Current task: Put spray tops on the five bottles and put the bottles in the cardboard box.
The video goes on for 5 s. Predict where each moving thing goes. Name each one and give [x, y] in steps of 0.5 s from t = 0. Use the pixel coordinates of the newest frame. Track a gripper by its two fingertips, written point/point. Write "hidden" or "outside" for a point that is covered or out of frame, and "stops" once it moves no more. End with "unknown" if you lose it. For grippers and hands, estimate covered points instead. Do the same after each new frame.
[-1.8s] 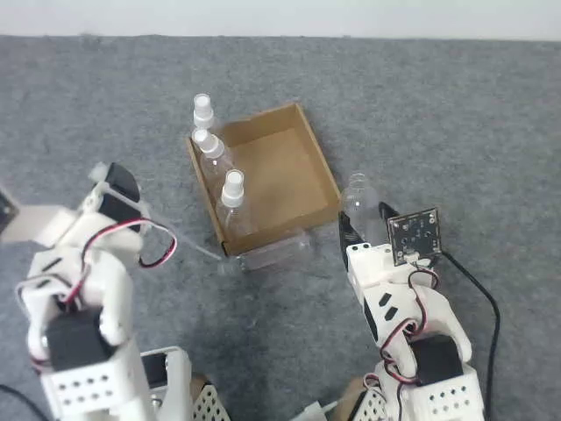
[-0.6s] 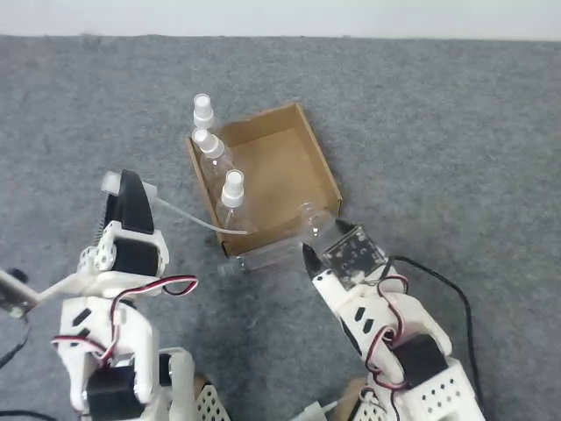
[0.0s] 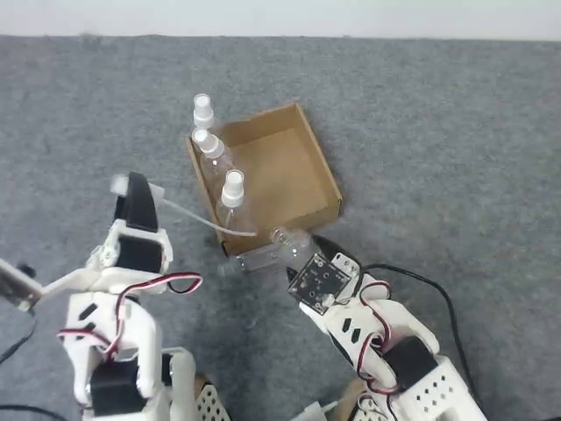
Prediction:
clear plastic bottle: [302, 255] [295, 265] [291, 266] [290, 265] [290, 264] [289, 263] [292, 263] [297, 262] [298, 260] [298, 258] [301, 253]
white spray top with tube: [159, 197] [173, 198] [175, 201] [191, 207] [207, 213] [224, 218] [264, 236] [269, 240] [270, 237] [271, 235] [276, 227]
left gripper: [133, 172]/[122, 192] [153, 171]/[139, 191] [155, 174]/[142, 193] [175, 180]/[160, 195] [195, 187]/[178, 197] [215, 193]/[196, 199] [260, 209]/[238, 217] [287, 216]/[246, 225] [292, 218]/[248, 226] [281, 210]/[239, 218] [269, 200]/[228, 210]
right gripper: [288, 268]/[313, 235] [281, 280]/[302, 245] [277, 279]/[296, 244] [276, 277]/[295, 243] [274, 276]/[295, 241] [273, 275]/[294, 240] [273, 273]/[295, 239] [277, 270]/[301, 236] [280, 266]/[304, 233] [280, 265]/[305, 232] [282, 260]/[309, 228]

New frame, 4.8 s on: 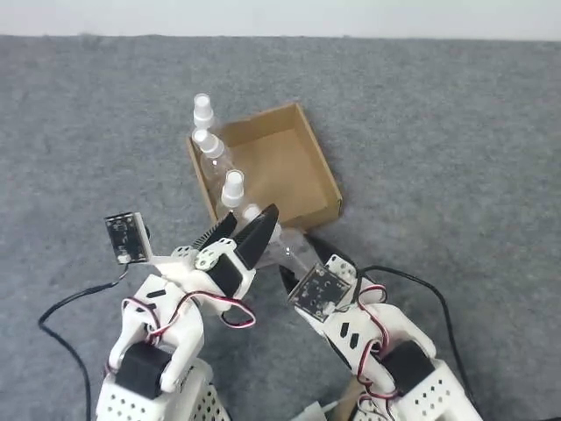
clear plastic bottle: [298, 257] [306, 247] [315, 238] [308, 240] [302, 242] [302, 242] [302, 241] [299, 238] [284, 248] [283, 239] [295, 226]
white spray top with tube: [271, 233] [284, 218] [296, 202] [289, 205] [283, 208] [283, 208] [282, 206] [275, 203] [273, 219] [292, 245] [310, 240]
left gripper: [274, 204]/[233, 213] [262, 194]/[220, 206] [249, 184]/[208, 199] [275, 199]/[234, 207] [307, 223]/[264, 222] [302, 225]/[258, 224] [282, 215]/[239, 219] [249, 191]/[207, 204] [256, 192]/[215, 203] [278, 209]/[235, 215] [240, 199]/[201, 214]
right gripper: [280, 265]/[305, 232] [286, 252]/[316, 222] [293, 239]/[326, 212] [287, 244]/[319, 215] [283, 250]/[314, 218] [283, 249]/[313, 218] [282, 247]/[313, 216] [277, 243]/[309, 213] [265, 255]/[296, 224] [265, 257]/[297, 225] [279, 246]/[313, 216]

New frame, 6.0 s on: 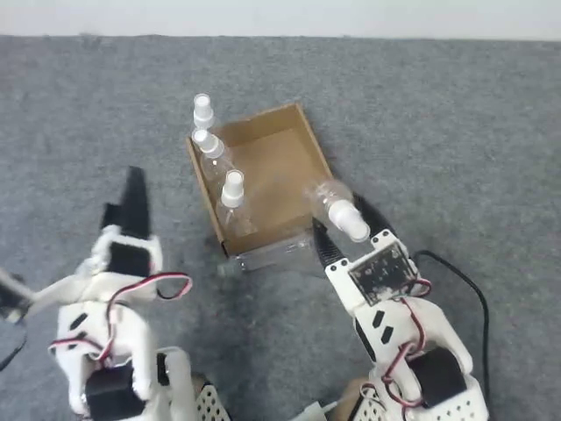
clear plastic bottle: [328, 199] [326, 176] [312, 161] [296, 151] [282, 145] [275, 142] [271, 144] [270, 144] [272, 144] stops
white spray top with tube: [345, 216] [343, 197] [324, 171] [309, 153] hidden hidden hidden hidden hidden hidden [273, 117]
left gripper: [135, 167]/[109, 204] [115, 169]/[94, 208] [113, 170]/[93, 210] [114, 171]/[93, 210] [113, 171]/[93, 210] [113, 171]/[93, 210] [114, 171]/[94, 210] [109, 172]/[90, 212] [102, 173]/[83, 214] stops
right gripper: [314, 218]/[353, 193] [310, 199]/[355, 172] [296, 179]/[338, 153] [280, 163]/[319, 138] [268, 154]/[304, 132] [260, 150]/[295, 129] [256, 149]/[291, 130] [255, 145]/[291, 126] [260, 148]/[299, 129] [270, 157]/[309, 136] [281, 167]/[319, 144]

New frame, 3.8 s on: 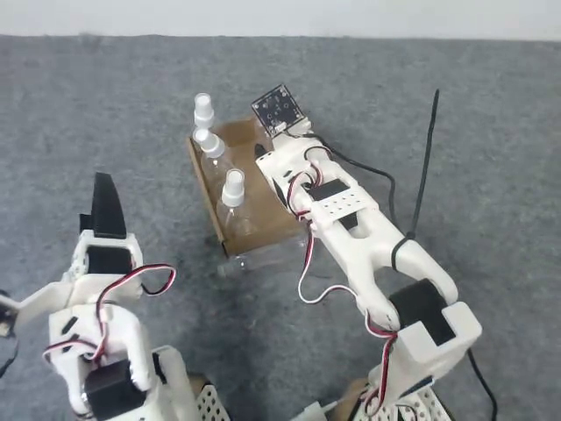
left gripper: [102, 173]/[83, 214] [102, 173]/[83, 214] [102, 173]/[83, 214] [102, 173]/[83, 214] [102, 173]/[83, 214] [98, 173]/[80, 214] [81, 174]/[65, 216] [63, 174]/[50, 217] [55, 175]/[42, 218] [53, 172]/[40, 215] [54, 171]/[40, 214]
right gripper: [256, 145]/[295, 125] [266, 154]/[305, 133] [277, 163]/[315, 141] [286, 180]/[324, 155] [293, 228]/[329, 193] [298, 275]/[331, 231] [298, 317]/[323, 271] [298, 358]/[314, 310] [299, 382]/[310, 333] [302, 403]/[308, 354] [302, 416]/[305, 368]

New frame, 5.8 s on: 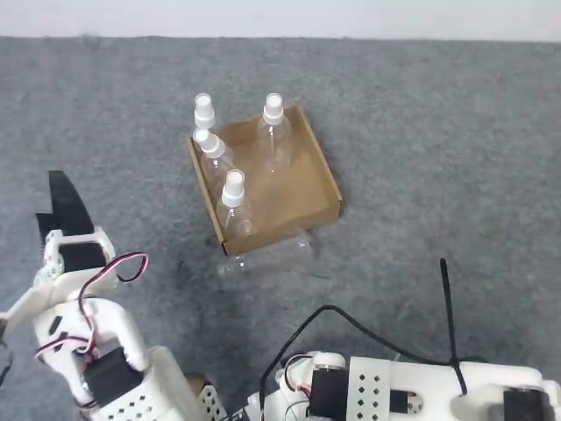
left gripper: [55, 171]/[40, 213] [53, 172]/[38, 215] [50, 173]/[35, 217] [42, 176]/[28, 221] [34, 180]/[21, 225] [96, 174]/[70, 211] [132, 188]/[96, 218] [134, 201]/[98, 230] [134, 207]/[99, 236] stops
right gripper: [301, 418]/[304, 370] [302, 416]/[305, 368] [300, 410]/[304, 359] [290, 384]/[297, 328] [280, 358]/[289, 296] [263, 304]/[284, 243] [254, 271]/[283, 212] [258, 276]/[278, 218] [263, 288]/[273, 232] [257, 284]/[266, 233] [254, 283]/[260, 236]

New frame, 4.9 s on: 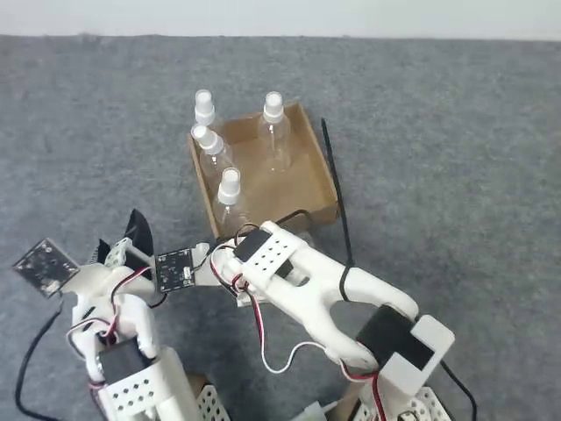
clear plastic bottle: [275, 142] [277, 133] stops
white spray top with tube: [273, 115] [276, 106] stops
clear plastic bottle: [270, 253] [270, 245] [270, 240] hidden hidden hidden hidden hidden hidden hidden hidden
white spray top with tube: [315, 413] [315, 413] [315, 413] [315, 413] [315, 413] [315, 413] [315, 413] [315, 413] [315, 413] [308, 387] [288, 305]
cardboard box: [263, 175] [262, 166] stops
clear bottle with spray top: [209, 131] [213, 116] [215, 110] stops
clear bottle with spray top: [216, 161] [217, 146] [218, 140] stops
clear bottle with spray top: [231, 206] [226, 189] [226, 183] stops
left gripper: [135, 209]/[100, 239] [134, 209]/[99, 239] [134, 209]/[99, 239] [140, 218]/[106, 247] [149, 234]/[117, 262] [156, 245]/[125, 273] [158, 250]/[127, 277] [160, 254]/[129, 281] [160, 254]/[129, 281] [161, 254]/[130, 280] [169, 254]/[137, 279]
right gripper: [256, 285]/[262, 237] [249, 274]/[256, 227] [254, 270]/[258, 225] [259, 271]/[261, 229] [260, 270]/[261, 233] [266, 265]/[268, 232] [277, 255]/[285, 222] [289, 245]/[303, 212] [305, 233]/[325, 203] [309, 232]/[330, 202] [309, 232]/[330, 202]

